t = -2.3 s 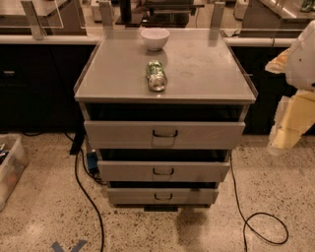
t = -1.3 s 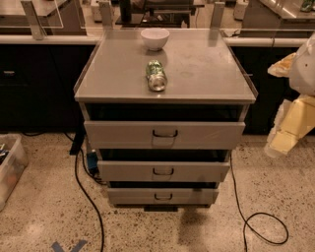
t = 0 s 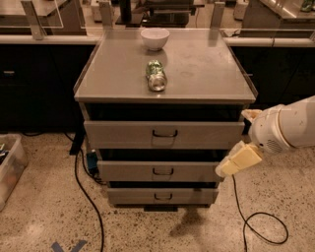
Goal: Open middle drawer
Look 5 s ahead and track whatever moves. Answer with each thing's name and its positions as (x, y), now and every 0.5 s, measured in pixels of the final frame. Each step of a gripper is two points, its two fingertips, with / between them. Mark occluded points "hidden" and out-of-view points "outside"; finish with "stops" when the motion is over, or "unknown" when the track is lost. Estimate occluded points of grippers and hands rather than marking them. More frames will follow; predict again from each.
robot gripper: (242, 113)/(219, 173) (235, 116)/(216, 173) (233, 118)/(216, 174) (216, 124)/(201, 179) (200, 133)/(187, 186) (205, 145)/(190, 196) (222, 154)/(202, 201) (217, 153)/(196, 200) (208, 153)/(188, 199) (205, 153)/(184, 197) (205, 154)/(185, 197)

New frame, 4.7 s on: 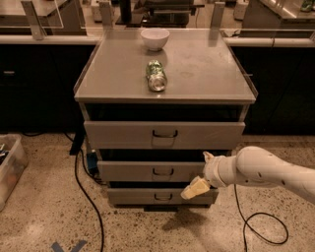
grey drawer with black handle: (163, 170) (163, 170) (163, 170) (163, 170) (163, 170) (163, 171) (163, 171) (163, 172) (163, 175) (163, 175) (163, 178)
robot gripper: (204, 153)/(183, 196) (204, 158)/(183, 197) (202, 160)/(180, 196) (198, 159)/(177, 192) (191, 157)/(172, 187) (191, 157)/(172, 187) (191, 158)/(171, 188) (191, 158)/(171, 188) (194, 164)/(176, 198) (194, 165)/(175, 200) (194, 169)/(176, 204)

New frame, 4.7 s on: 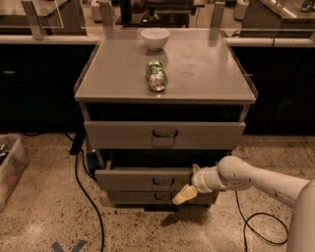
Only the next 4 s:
grey drawer with black handle: (163, 176) (163, 179) (163, 182) (163, 185) (163, 186) (163, 187) (163, 191) (163, 197) (163, 201)
robot gripper: (194, 165)/(175, 202) (194, 171)/(176, 205) (196, 177)/(178, 213) (198, 184)/(181, 222) (199, 187)/(182, 225) (198, 188)/(182, 228) (198, 194)/(185, 235) (201, 204)/(190, 244) (207, 215)/(196, 250)

